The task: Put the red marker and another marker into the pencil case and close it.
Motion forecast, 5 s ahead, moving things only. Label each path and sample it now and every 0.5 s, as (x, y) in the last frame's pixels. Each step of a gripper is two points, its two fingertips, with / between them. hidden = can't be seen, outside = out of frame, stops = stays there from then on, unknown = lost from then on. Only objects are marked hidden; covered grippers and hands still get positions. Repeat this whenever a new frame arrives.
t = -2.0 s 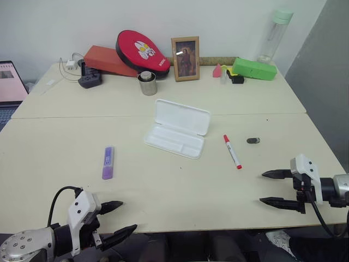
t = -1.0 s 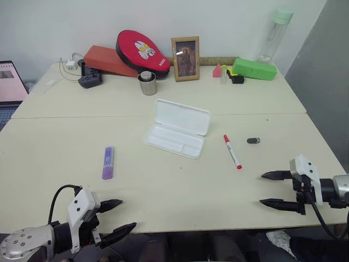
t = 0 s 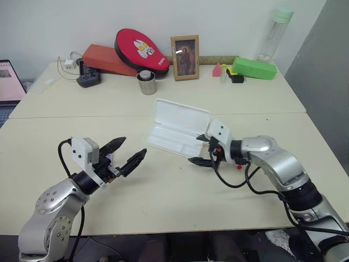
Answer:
white plastic pencil case: (178, 129) (178, 129) (179, 128) (174, 141) (172, 147) stops
red and white marker: (233, 152) (233, 152) (233, 152) (233, 152) (233, 152) (233, 152) (233, 152) (233, 152) (233, 152) (226, 149) (196, 150)
left gripper: (126, 138)/(147, 149) (130, 132)/(151, 145) (138, 137)/(157, 153) (134, 149)/(151, 168) (140, 150)/(155, 171) (154, 146)/(167, 169) (168, 142)/(180, 167) (173, 139)/(184, 163) (174, 138)/(184, 162) (160, 142)/(173, 163) (133, 150)/(150, 169)
right gripper: (196, 138)/(188, 159) (189, 150)/(184, 160) (188, 154)/(186, 157) (194, 165)/(193, 169) (204, 162)/(200, 167) (220, 151)/(211, 158) (237, 139)/(222, 150) (235, 146)/(224, 154) (234, 151)/(227, 155) (226, 147)/(223, 151) (196, 146)/(194, 152)

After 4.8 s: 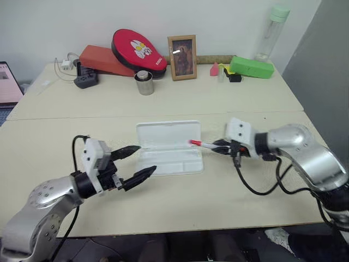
red and white marker: (215, 147) (168, 154) (171, 153) stops
purple highlighter: hidden (108, 163) (108, 163) (108, 163) (108, 163) (107, 163) (123, 161) (145, 160) (159, 162) (161, 164) (160, 166)
left gripper: (141, 147)/(156, 166) (122, 154)/(141, 172) (117, 148)/(139, 162) (105, 145)/(130, 150) (102, 155)/(123, 155) (98, 165)/(116, 160) (118, 161)/(128, 164) (144, 157)/(149, 168) (159, 157)/(161, 168) (161, 159)/(162, 170) (165, 155)/(167, 173)
right gripper: (213, 143)/(211, 150) (170, 150)/(170, 156) (167, 142)/(167, 160) (161, 136)/(161, 165) (168, 132)/(167, 160) (176, 128)/(173, 156) (191, 130)/(189, 158) (211, 133)/(208, 160) (216, 136)/(210, 163) (218, 138)/(211, 165) (221, 136)/(213, 161)

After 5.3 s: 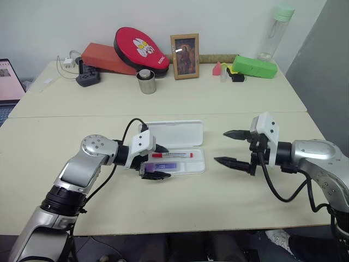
small black eraser: (253, 140) (253, 140) (253, 140) (253, 139) (235, 143) (202, 156) (195, 163) stops
left gripper: (168, 151)/(171, 175) (192, 130)/(201, 154) (209, 118)/(222, 143) (209, 118)/(222, 143) (188, 128)/(199, 153) (156, 143)/(164, 169) (154, 143)/(161, 170) (152, 139)/(161, 165) (141, 124)/(153, 147) (121, 105)/(137, 124) (121, 109)/(137, 128)
right gripper: (223, 134)/(214, 158) (243, 127)/(234, 146) (255, 128)/(248, 144) (255, 133)/(250, 143) (236, 140)/(233, 146) (202, 152)/(201, 159) (194, 159)/(193, 166) (190, 151)/(189, 168) (186, 126)/(183, 148) (188, 100)/(182, 112) (189, 110)/(187, 112)

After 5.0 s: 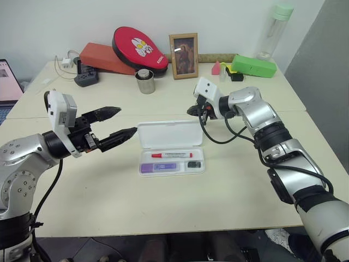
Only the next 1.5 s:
white plastic pencil case: (172, 148) (172, 157) (172, 161) (172, 161)
left gripper: (121, 109)/(137, 128) (125, 117)/(140, 138) (127, 123)/(141, 143) (127, 127)/(142, 142)
right gripper: (189, 110)/(187, 112) (184, 134)/(183, 137) (187, 138)/(186, 140) (191, 135)/(191, 137)

